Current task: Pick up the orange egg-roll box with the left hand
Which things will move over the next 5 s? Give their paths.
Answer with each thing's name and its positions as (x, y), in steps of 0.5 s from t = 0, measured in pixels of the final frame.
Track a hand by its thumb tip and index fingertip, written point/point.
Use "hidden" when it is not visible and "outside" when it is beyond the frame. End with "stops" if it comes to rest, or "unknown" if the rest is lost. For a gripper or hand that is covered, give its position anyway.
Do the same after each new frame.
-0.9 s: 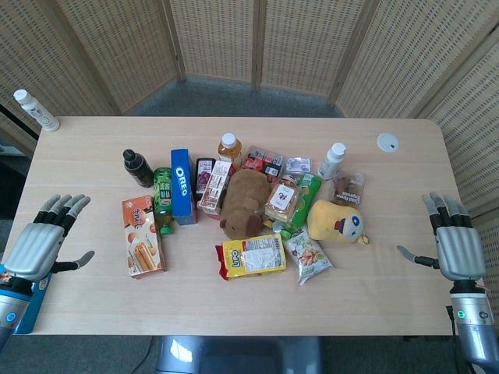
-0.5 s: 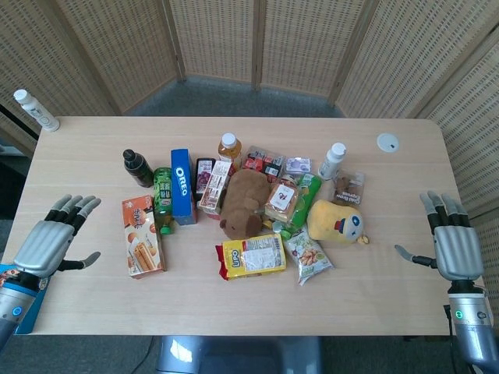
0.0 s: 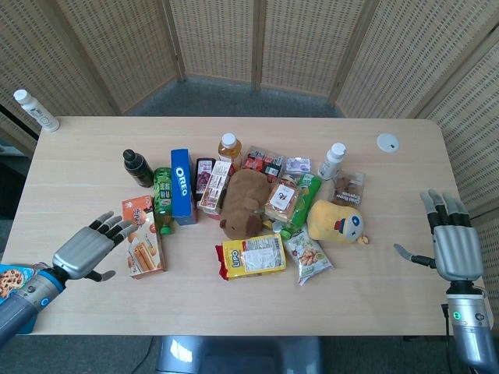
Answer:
orange egg-roll box: (143, 236) (143, 236) (144, 236) (144, 237) (144, 238) (144, 238) (145, 238) (142, 241) (138, 239) (133, 216) (111, 179)
left robot hand: (114, 273)/(136, 227) (121, 278)/(150, 236) (133, 270)/(163, 230) (153, 263)/(183, 225) (143, 272)/(170, 231) (135, 270)/(158, 227) (138, 268)/(161, 226) (143, 269)/(162, 230) (147, 263)/(157, 228) (142, 241)/(152, 201) (123, 208)/(133, 161)
right robot hand: (395, 245)/(422, 193) (407, 245)/(438, 194) (415, 247)/(449, 196) (423, 251)/(459, 200) (419, 252)/(455, 201) (416, 252)/(451, 201) (417, 251)/(453, 201) (417, 250)/(454, 200) (415, 249)/(452, 199) (412, 249)/(448, 200) (411, 251)/(444, 202)

